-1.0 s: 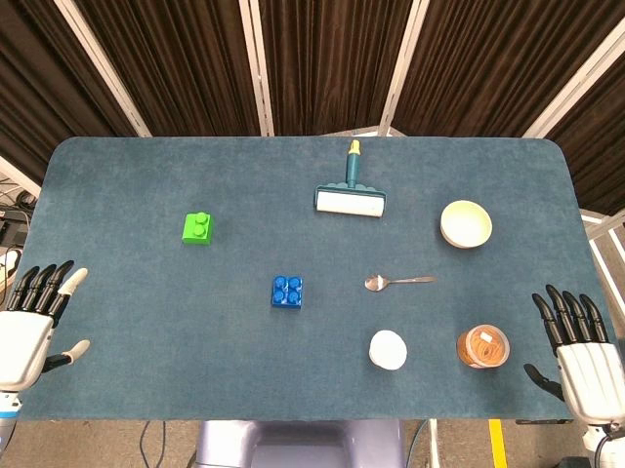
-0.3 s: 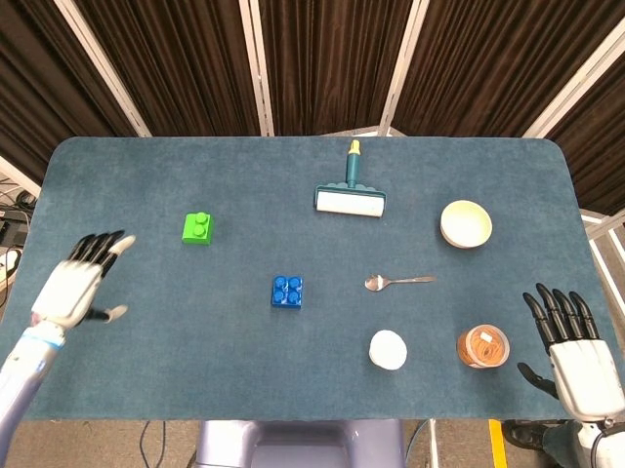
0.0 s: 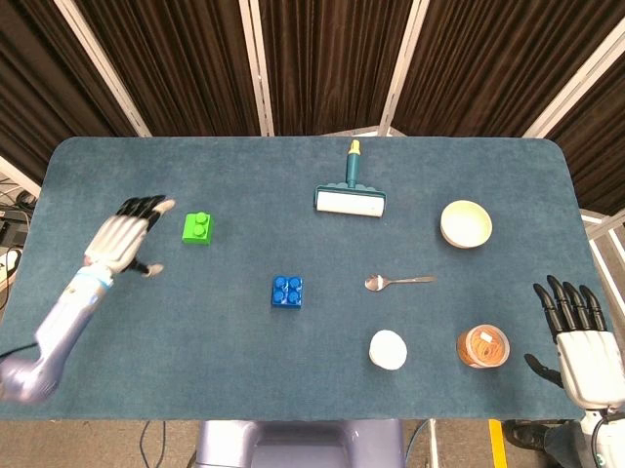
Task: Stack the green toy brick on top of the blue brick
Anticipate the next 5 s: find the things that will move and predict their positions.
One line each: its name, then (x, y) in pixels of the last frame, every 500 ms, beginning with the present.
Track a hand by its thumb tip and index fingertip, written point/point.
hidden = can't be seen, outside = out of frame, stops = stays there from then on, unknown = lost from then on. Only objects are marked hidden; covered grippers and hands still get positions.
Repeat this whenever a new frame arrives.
green toy brick: (197, 228) (197, 228) (197, 228) (200, 234) (243, 255) (274, 280) (283, 290) stops
left robot hand: (161, 267)/(173, 202) (184, 243)/(195, 185) (195, 249)/(207, 201) (200, 250)/(205, 215) (237, 274)/(250, 237) (268, 299)/(285, 262) (277, 308)/(294, 272) (281, 306)/(297, 270) (281, 307)/(298, 271) (278, 304)/(304, 251) (245, 292)/(269, 226)
right robot hand: (526, 356)/(535, 285) (539, 350)/(553, 280) (538, 348)/(552, 278) (540, 348)/(556, 277) (537, 350)/(552, 279) (544, 349)/(562, 278) (547, 349)/(568, 277) (548, 349)/(570, 276) (548, 348)/(569, 276) (547, 350)/(569, 278) (544, 352)/(565, 280)

